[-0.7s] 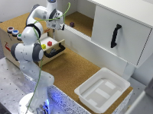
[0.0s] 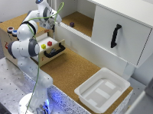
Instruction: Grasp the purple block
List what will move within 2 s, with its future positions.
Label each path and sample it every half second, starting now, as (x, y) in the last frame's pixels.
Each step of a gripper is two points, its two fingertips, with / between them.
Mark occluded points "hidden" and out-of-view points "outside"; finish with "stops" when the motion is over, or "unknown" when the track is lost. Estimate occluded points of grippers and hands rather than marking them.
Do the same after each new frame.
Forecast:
gripper: (59, 23)/(52, 21) (68, 22)/(62, 19) (74, 21)/(68, 19) (75, 23)/(69, 20) (74, 22)/(71, 21)

